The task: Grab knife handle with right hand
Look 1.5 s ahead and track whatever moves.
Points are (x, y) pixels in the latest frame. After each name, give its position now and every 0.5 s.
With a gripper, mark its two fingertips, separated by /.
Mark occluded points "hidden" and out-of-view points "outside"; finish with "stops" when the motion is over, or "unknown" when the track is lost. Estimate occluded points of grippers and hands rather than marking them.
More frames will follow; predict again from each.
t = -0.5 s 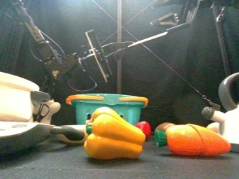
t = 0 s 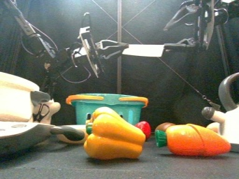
toy knife with white blade and dark handle: (150, 49) (141, 54) stops
robot's left gripper: (124, 49)/(123, 43) (119, 50)/(118, 45) stops
robot's right gripper: (168, 28)/(170, 50) (169, 41)/(173, 58) (166, 42)/(166, 59) (165, 50)/(165, 54)

